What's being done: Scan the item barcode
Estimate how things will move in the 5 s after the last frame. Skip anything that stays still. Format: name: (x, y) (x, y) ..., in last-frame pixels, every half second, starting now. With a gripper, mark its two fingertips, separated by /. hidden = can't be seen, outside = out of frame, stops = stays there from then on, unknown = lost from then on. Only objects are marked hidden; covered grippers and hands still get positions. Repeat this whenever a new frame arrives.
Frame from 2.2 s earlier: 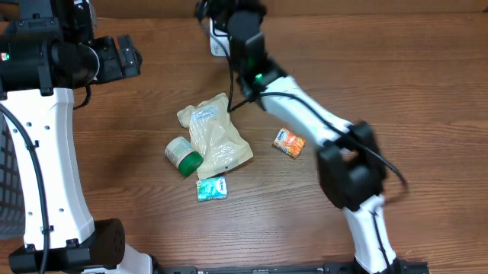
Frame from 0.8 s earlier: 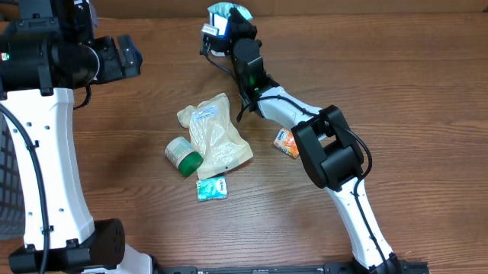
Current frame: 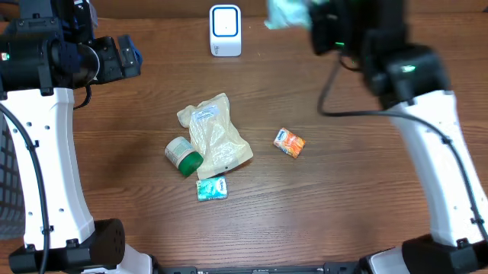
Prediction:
light teal wipes packet: (290, 11) (354, 96) (380, 126) (384, 126) (384, 126) (384, 126) hidden (384, 126) stops
orange tissue pack: (289, 142) (289, 142) (289, 142) (289, 142) (289, 142) (289, 142) (285, 142) (277, 135) (266, 121) (269, 93) (277, 80)
robot's right gripper: (315, 14)/(315, 14) (370, 100)/(370, 100) (382, 117)/(399, 133) (336, 102)/(356, 108) (300, 124)/(314, 122) (300, 142)/(312, 141) (297, 144)/(306, 143) (290, 146)/(293, 146) (280, 142)/(280, 142) (278, 102)/(278, 102) (289, 94)/(289, 94)

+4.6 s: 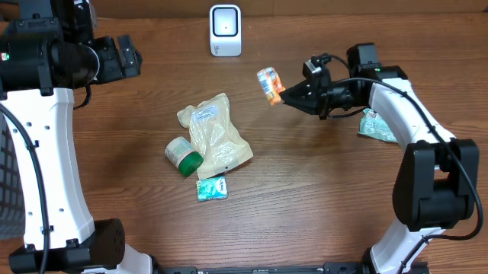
orange tissue pack: (271, 85) (279, 79) (276, 104) hidden hidden (222, 15) (222, 11) (258, 17) (324, 67) (353, 138) (351, 139)
robot's right gripper: (281, 99)/(281, 99) (288, 94)/(288, 94) (288, 111)/(288, 111) (278, 9)/(279, 9) outside (237, 21)/(237, 21) (233, 23)/(233, 23) (260, 12)/(260, 12) (351, 95)/(351, 95) (351, 133)/(371, 143) (271, 124)/(290, 121)

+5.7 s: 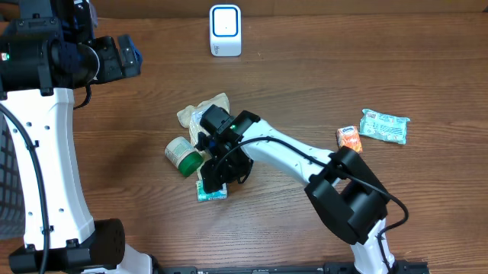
teal tissue pack: (212, 189) (214, 190) (220, 189) (268, 110) (273, 125) (276, 131) (276, 131) (267, 137) (268, 83) (266, 59) (261, 63)
robot's right gripper: (210, 191)/(226, 181) (217, 184)/(224, 180) (232, 182)/(233, 182) (283, 114)/(283, 114) (286, 132)/(290, 135) (284, 131)/(297, 132) (283, 134)/(294, 134) (280, 145)/(280, 145) (276, 83)/(276, 83) (275, 71)/(275, 71) (270, 72)/(270, 72)

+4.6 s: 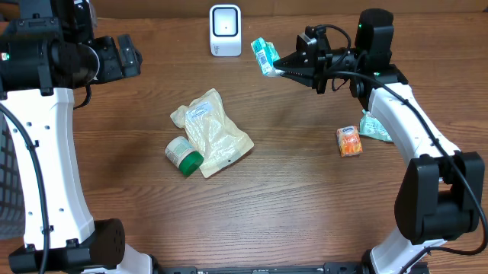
teal tissue pack: (265, 57) (260, 65) (279, 43) hidden hidden (226, 17) hidden (244, 46) (299, 99) (327, 130) (328, 135)
robot's right gripper: (275, 71)/(275, 71) (267, 81)/(267, 81) (286, 51)/(286, 51) outside (241, 13)/(241, 13) (234, 22)/(234, 22) (221, 39)/(221, 39) (238, 49)/(238, 49) (322, 106)/(322, 106) (329, 136)/(356, 141) (294, 87)/(320, 90)

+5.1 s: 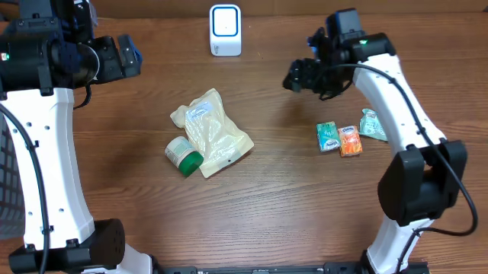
beige and brown snack pouch: (212, 133) (212, 133) (212, 133) (217, 130) (232, 121) (247, 111) (265, 125) (269, 135) stops
robot's left gripper: (85, 73)/(132, 60) (85, 73)/(132, 60) (85, 73)/(132, 60) (85, 73)/(132, 60) (85, 73)/(132, 60) (85, 73)/(132, 60) (85, 73)/(132, 60) (85, 73)/(132, 60) (85, 73)/(132, 60) (85, 73)/(132, 60) (123, 62)/(138, 57)
robot's right gripper: (283, 86)/(308, 88) (226, 120)/(247, 116) (216, 131)/(232, 127) (223, 132)/(223, 132) (248, 112)/(248, 112) (302, 101)/(302, 101) (261, 137)/(273, 128) (231, 122)/(261, 107) (284, 99)/(309, 92) (286, 124)/(304, 117) (282, 121)/(300, 115)

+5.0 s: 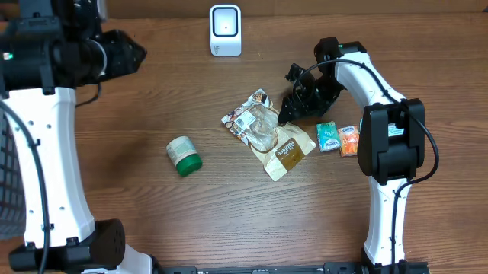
beige and brown snack pouch: (269, 135) (269, 135) (272, 133) (256, 124) (260, 128) (260, 126) (264, 111) (267, 97) (267, 85) (262, 41) (259, 15)
robot's left gripper: (123, 62)/(138, 57) (233, 109)/(233, 109) (259, 140)/(260, 140) (239, 129)/(239, 129) (249, 134)/(249, 134) (248, 135)/(248, 135) (224, 120)/(224, 120) (138, 114)/(149, 108) (116, 124)/(147, 102) (113, 112)/(145, 90) (113, 112)/(145, 90)
robot's right gripper: (282, 121)/(300, 115) (282, 120)/(293, 120) (282, 120)/(293, 121) (281, 121)/(293, 122) (259, 133)/(269, 133) (262, 133)/(263, 133) (272, 128)/(272, 128) (275, 101)/(275, 101) (278, 103)/(278, 103) (274, 55)/(274, 55) (265, 8)/(265, 8)

